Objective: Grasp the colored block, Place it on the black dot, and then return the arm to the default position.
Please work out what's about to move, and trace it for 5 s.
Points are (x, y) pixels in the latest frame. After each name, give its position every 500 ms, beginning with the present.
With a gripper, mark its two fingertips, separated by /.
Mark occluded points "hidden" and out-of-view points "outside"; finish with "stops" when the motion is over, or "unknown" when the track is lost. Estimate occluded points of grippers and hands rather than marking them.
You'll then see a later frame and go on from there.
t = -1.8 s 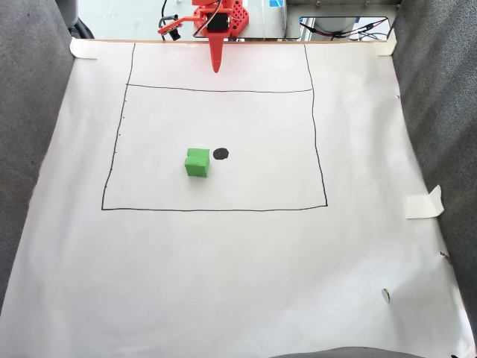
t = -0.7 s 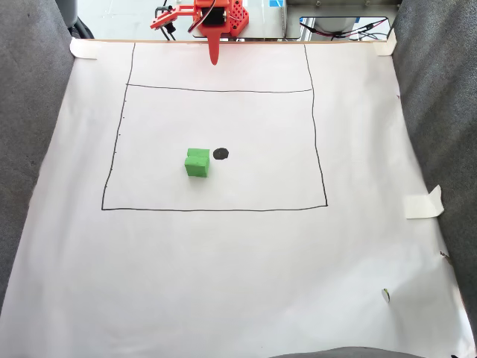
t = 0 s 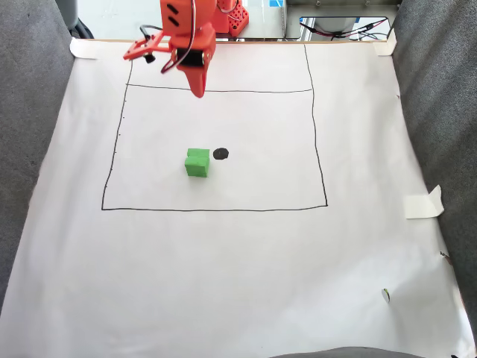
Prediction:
green block: (198, 163) (198, 163) (198, 163) (198, 163) (198, 163) (198, 163) (198, 163) (198, 163) (199, 160) (199, 158) (199, 152)
gripper: (201, 96)/(200, 96) (200, 127)/(199, 127) (196, 143)/(196, 143) (196, 149)/(196, 149) (197, 148)/(190, 161) (202, 146)/(194, 169) (203, 147)/(195, 174) (201, 149)/(194, 170) (201, 149)/(195, 164) (202, 150)/(199, 157) (201, 148)/(198, 155)

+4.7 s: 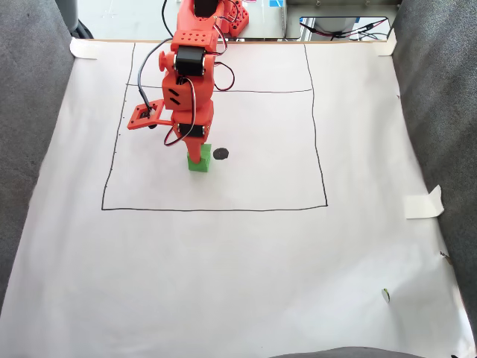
green block: (199, 158) (198, 148) (221, 141) (221, 142) (219, 145) stops
gripper: (202, 150)/(199, 157) (200, 142)/(196, 149) (222, 134)/(219, 141) (222, 136)/(219, 143) (220, 138)/(217, 145) (216, 141)/(213, 149) (218, 140)/(215, 147) (219, 138)/(216, 146) (220, 136)/(214, 154) (219, 125)/(209, 152) (224, 85)/(224, 86)

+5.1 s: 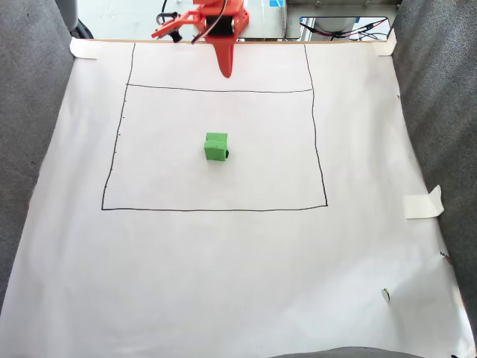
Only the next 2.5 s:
gripper: (226, 77)/(226, 77) (220, 60)/(220, 60) (221, 58)/(221, 58) (215, 71)/(215, 71) (216, 75)/(216, 75) (220, 73)/(220, 73)

